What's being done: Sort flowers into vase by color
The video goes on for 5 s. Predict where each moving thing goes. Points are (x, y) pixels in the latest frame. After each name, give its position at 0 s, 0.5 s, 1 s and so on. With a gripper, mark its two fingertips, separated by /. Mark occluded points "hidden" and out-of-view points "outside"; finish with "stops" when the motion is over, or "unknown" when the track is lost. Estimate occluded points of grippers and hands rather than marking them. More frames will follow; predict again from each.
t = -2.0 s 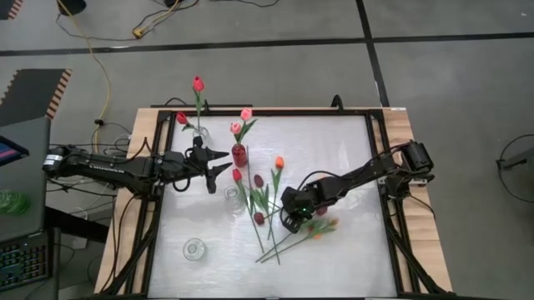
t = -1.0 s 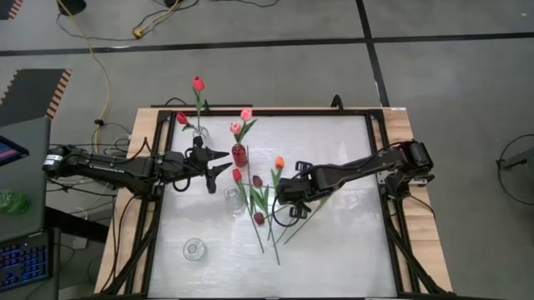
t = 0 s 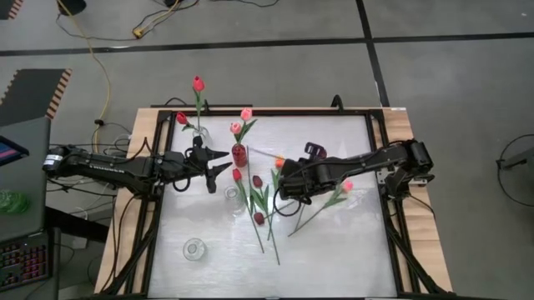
orange tulip: (290, 164) (299, 162) (306, 160) (313, 153) (311, 149) (305, 147) (302, 145) (302, 145) (303, 145) (303, 140) (304, 137)
dark purple tulip: (309, 190) (307, 195) (304, 195) (302, 175) (302, 169) (299, 171) (296, 171) (295, 171) (294, 171) (295, 171) (298, 176)
robot's left gripper: (229, 154)/(232, 162) (229, 154)/(232, 162) (229, 154)/(232, 162) (229, 154)/(232, 162) (230, 154)/(233, 162) (244, 161)/(246, 169) (270, 164)/(272, 173) (291, 168)/(294, 177) (293, 168)/(295, 174) (295, 178)/(295, 178) (295, 183)/(295, 183)
robot's right gripper: (299, 163)/(299, 162) (308, 163)/(309, 162) (304, 161)/(305, 160) (311, 141)/(312, 141) (310, 145)/(311, 144) (303, 145)/(304, 144) (301, 144)/(302, 144) (300, 144)/(301, 144) (299, 144)/(300, 144) (300, 139)/(301, 139) (302, 129)/(303, 128)

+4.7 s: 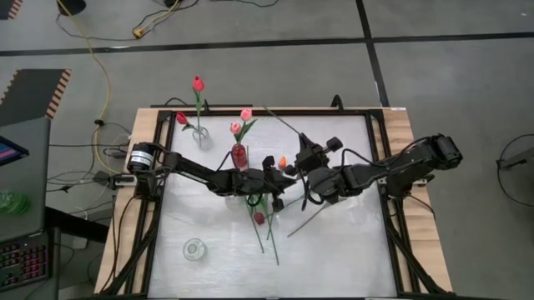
orange tulip: (304, 138) (304, 135) (304, 133) (308, 136) (316, 148) (309, 157) (294, 161) (289, 161) (287, 163) stops
dark purple tulip: (295, 172) (300, 179) (306, 186) (309, 190) stops
robot's left gripper: (296, 182)/(296, 182) (295, 182)/(295, 184) (290, 179)/(292, 187) (282, 175)/(283, 183) (282, 176)/(283, 184) (287, 173)/(289, 181) (286, 163)/(289, 171) (284, 161)/(287, 168) (285, 163)/(287, 167) stops
robot's right gripper: (301, 134)/(302, 133) (301, 128)/(302, 128) (301, 131)/(302, 130) (322, 134)/(322, 133) (321, 145)/(321, 144) (311, 152)/(310, 152) (293, 159)/(292, 159) (287, 162)/(286, 162) (286, 163)/(285, 163) (287, 161)/(284, 161) (285, 160)/(280, 157)

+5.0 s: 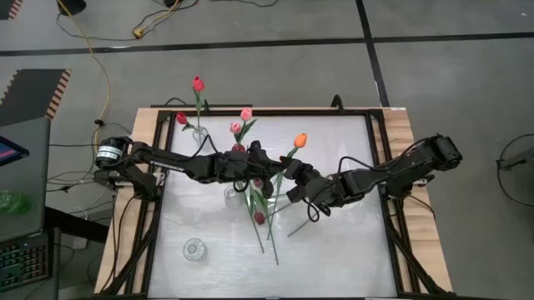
orange tulip: (283, 164) (282, 153) (271, 156) (258, 162) (242, 168) (237, 169) (239, 172) (238, 178) stops
robot's left gripper: (286, 165)/(286, 165) (284, 153)/(285, 153) (279, 138)/(279, 138) (262, 156)/(262, 156) (241, 168)/(241, 168) (238, 172)/(238, 172) (237, 173)/(239, 176) (229, 173)/(232, 180) stops
robot's right gripper: (285, 160)/(280, 157) (290, 155)/(289, 149) (295, 156)/(297, 149) (305, 145)/(310, 137) (307, 146)/(314, 136) (297, 153)/(304, 143) (292, 156)/(299, 146) (290, 161)/(296, 151) (292, 179)/(296, 169) (297, 193)/(299, 183) (303, 194)/(305, 184)

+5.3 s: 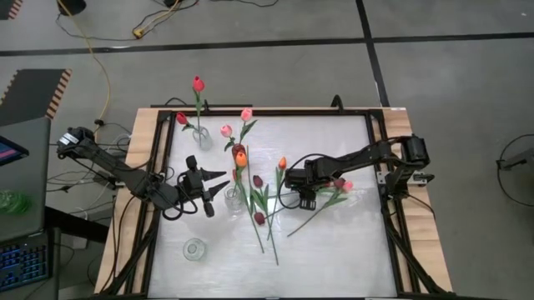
dark purple tulip: (309, 190) (310, 190) (314, 188) (314, 176) (311, 163) (307, 156) (301, 166) (290, 183) (279, 201) (275, 207) (273, 206)
robot's left gripper: (227, 173)/(230, 181) (227, 174)/(230, 181) (227, 173)/(230, 181) (227, 173)/(230, 181) (227, 173)/(230, 181) (231, 184)/(232, 191) (236, 185)/(237, 192) (249, 196)/(250, 203) (264, 204)/(265, 212) (267, 209)/(268, 216) (267, 211)/(268, 218)
robot's right gripper: (306, 194)/(307, 186) (306, 190)/(307, 189) (310, 188)/(311, 187) (314, 181)/(314, 180) (312, 160)/(311, 159) (302, 154)/(301, 154) (293, 166)/(292, 166) (283, 186)/(282, 186) (274, 202)/(273, 202) (270, 209)/(269, 209) (266, 205)/(265, 205)

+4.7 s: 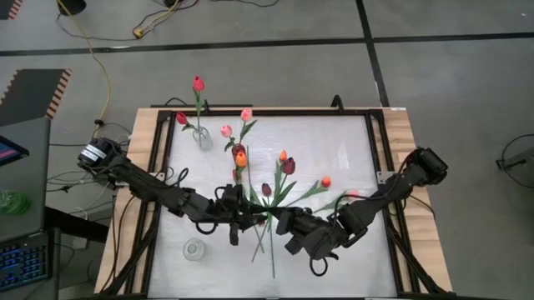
dark purple tulip: (275, 208) (271, 206) (269, 204) (270, 202) (268, 199) (251, 199) (225, 201) (204, 208) (201, 226) (198, 232) (201, 236)
robot's left gripper: (267, 210)/(268, 216) (267, 211)/(268, 218) (267, 212)/(268, 217) (267, 214)/(267, 214) (268, 212)/(268, 212) (258, 195)/(258, 195) (230, 192)/(230, 192) (208, 211)/(208, 211) (206, 233)/(206, 233) (201, 236)/(201, 236) (204, 240)/(204, 240)
robot's right gripper: (270, 208)/(269, 208) (263, 205)/(263, 205) (263, 205)/(263, 205) (264, 205)/(263, 205) (265, 205)/(261, 205) (270, 198)/(266, 195) (274, 190)/(272, 186) stops

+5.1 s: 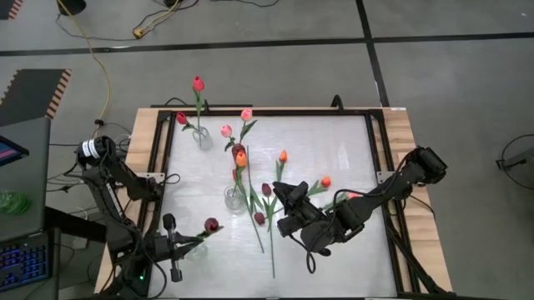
robot's left gripper: (204, 240)/(204, 240) (204, 242)/(204, 242) (204, 242)/(204, 242) (204, 241)/(204, 244) (204, 240)/(205, 247) (197, 236)/(197, 244) (203, 196)/(204, 201) (208, 181)/(209, 186) (208, 176)/(210, 181) stops
robot's right gripper: (274, 189)/(274, 183) (274, 189)/(274, 183) (274, 189)/(274, 183) (274, 189)/(274, 183) (274, 189)/(274, 183) (275, 185)/(275, 178) (294, 175)/(297, 165) (289, 174)/(294, 165) (278, 173)/(286, 168) (277, 167)/(284, 165) (277, 172)/(284, 170)

